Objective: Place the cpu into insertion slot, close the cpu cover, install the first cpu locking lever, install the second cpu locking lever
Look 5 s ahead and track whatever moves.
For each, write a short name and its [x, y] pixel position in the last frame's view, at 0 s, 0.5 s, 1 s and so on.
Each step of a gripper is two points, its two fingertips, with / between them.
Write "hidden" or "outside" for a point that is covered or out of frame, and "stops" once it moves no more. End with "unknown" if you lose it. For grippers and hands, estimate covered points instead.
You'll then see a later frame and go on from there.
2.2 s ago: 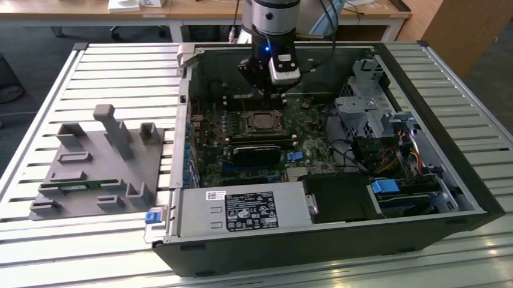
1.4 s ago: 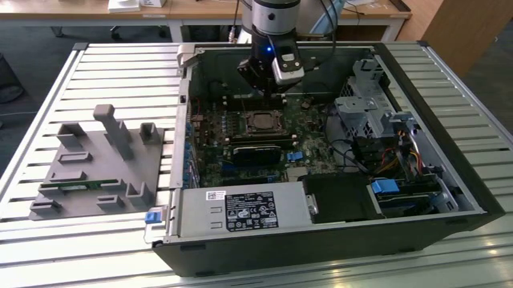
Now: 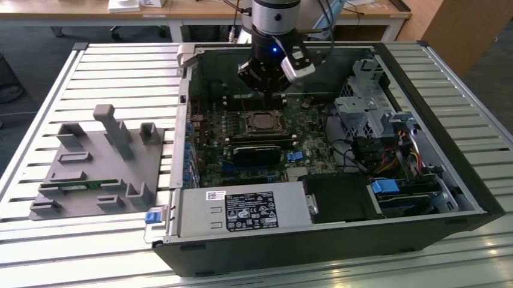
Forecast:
gripper: [267, 109]/[266, 109] [266, 109]/[266, 109] [262, 109]/[262, 109] [257, 109]/[257, 109] [255, 110]/[255, 110] [253, 111]/[253, 111] [251, 111]/[251, 111] [248, 111]/[248, 111] [244, 111]/[244, 111] [241, 111]/[240, 111] [238, 111]/[237, 111]

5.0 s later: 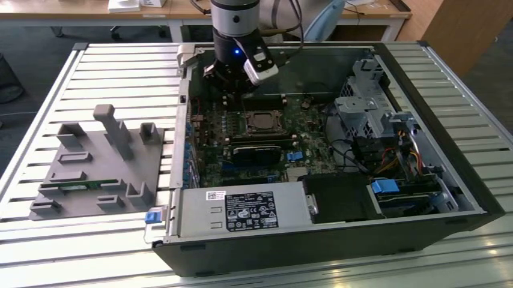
gripper: [238, 111]/[237, 111] [237, 110]/[237, 110] [236, 108]/[236, 108] [236, 106]/[235, 106] [235, 105]/[235, 105] [236, 104]/[235, 104] [236, 103]/[236, 103] [240, 103]/[239, 103] [242, 103]/[242, 103] [242, 103]/[242, 103] [249, 103]/[249, 103]

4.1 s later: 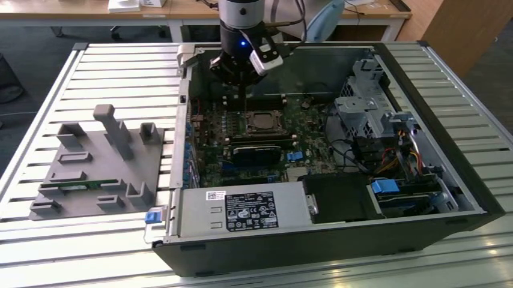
metal cpu locking lever: [245, 102] [249, 103] [253, 104] [257, 105] stops
gripper: [242, 103]/[242, 103] [243, 103]/[242, 103] [250, 103]/[250, 103] [251, 100]/[251, 100] [252, 101]/[251, 101] [253, 102]/[253, 102] [256, 103]/[255, 103] stops

